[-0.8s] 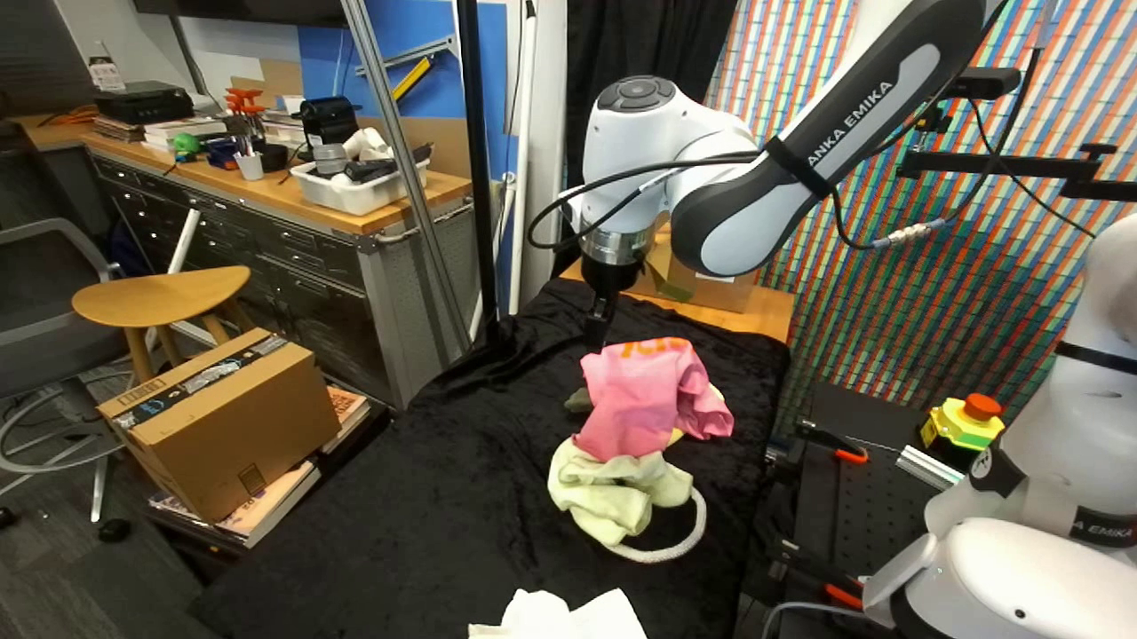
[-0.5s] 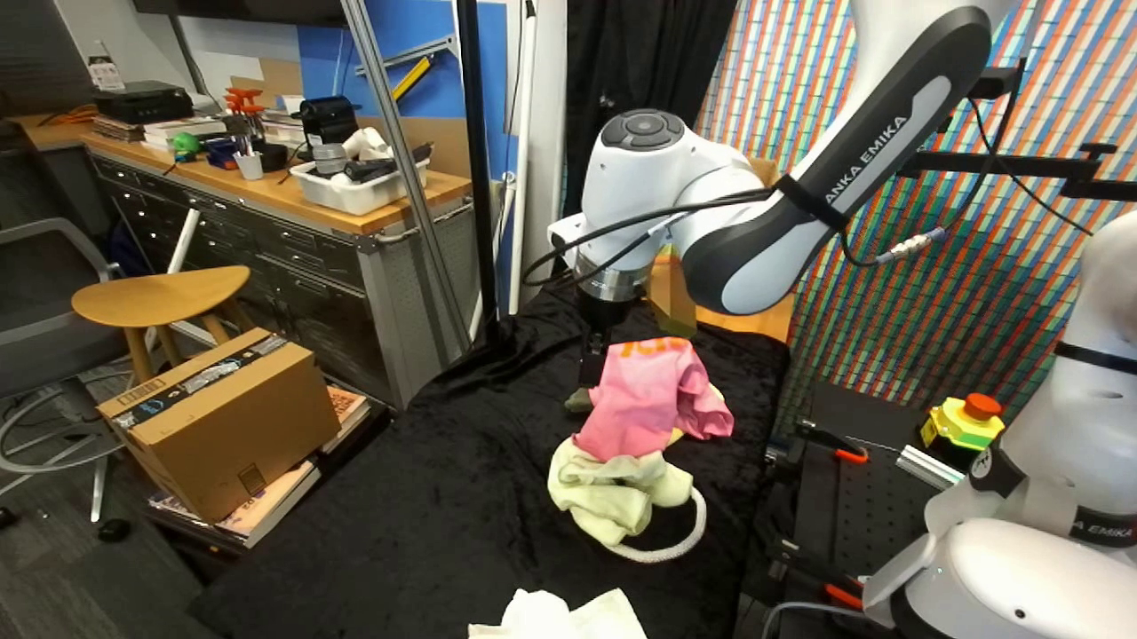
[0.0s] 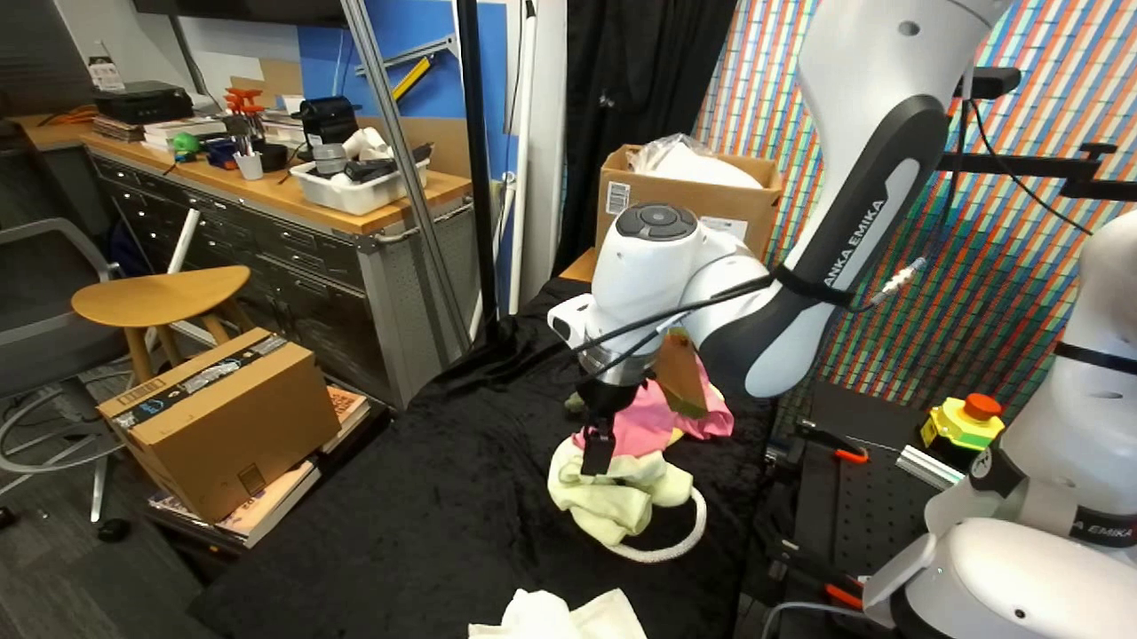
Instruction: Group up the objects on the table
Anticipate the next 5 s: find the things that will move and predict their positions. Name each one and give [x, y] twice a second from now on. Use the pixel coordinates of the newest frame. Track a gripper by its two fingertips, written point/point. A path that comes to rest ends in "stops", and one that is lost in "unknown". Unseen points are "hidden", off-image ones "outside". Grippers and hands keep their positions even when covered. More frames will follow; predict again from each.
white towel: [558, 623] [558, 623] [558, 623] [558, 623] [558, 623] [554, 626] [543, 621] [531, 579] [540, 506] [580, 438] [612, 399]
gripper: [586, 420]/[587, 472] [577, 506]/[586, 572] [546, 555]/[550, 633] [540, 593]/outside [545, 620]/outside outside [526, 627]/[525, 633] [532, 515]/[530, 520] [584, 390]/[582, 393] [616, 320]/[614, 323] [634, 283]/[632, 286]

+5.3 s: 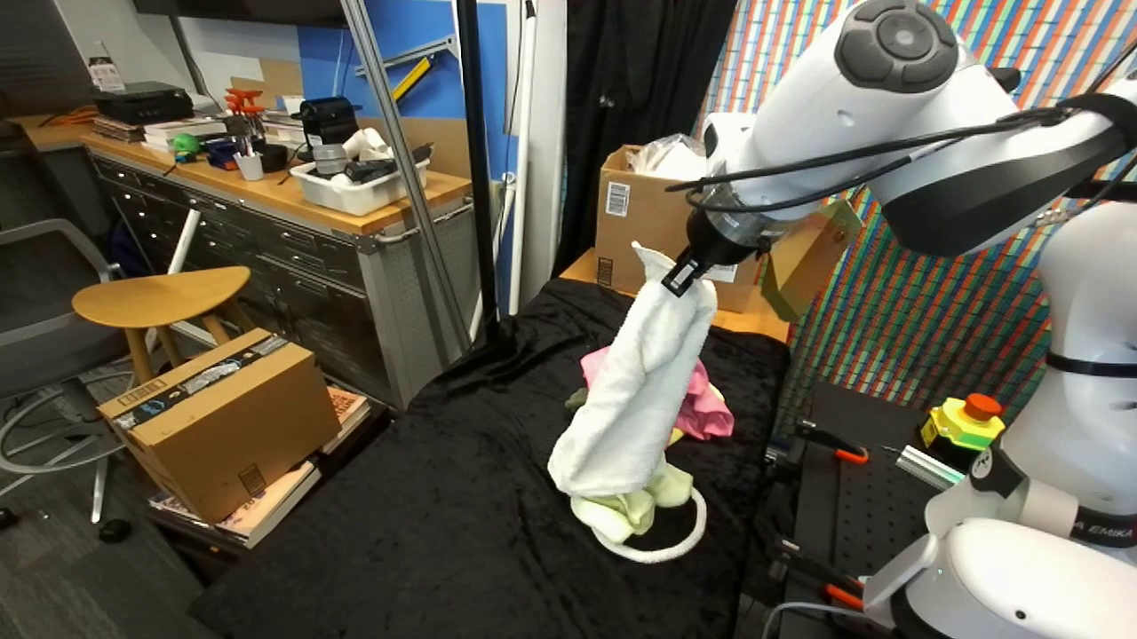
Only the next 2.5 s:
white towel: [633, 390] [637, 407] [631, 442] stops
gripper: [670, 278]/[667, 281] [680, 296]/[677, 302] [693, 289]/[674, 323] [731, 302]/[712, 356] [754, 286]/[740, 346] [762, 242]/[747, 301]

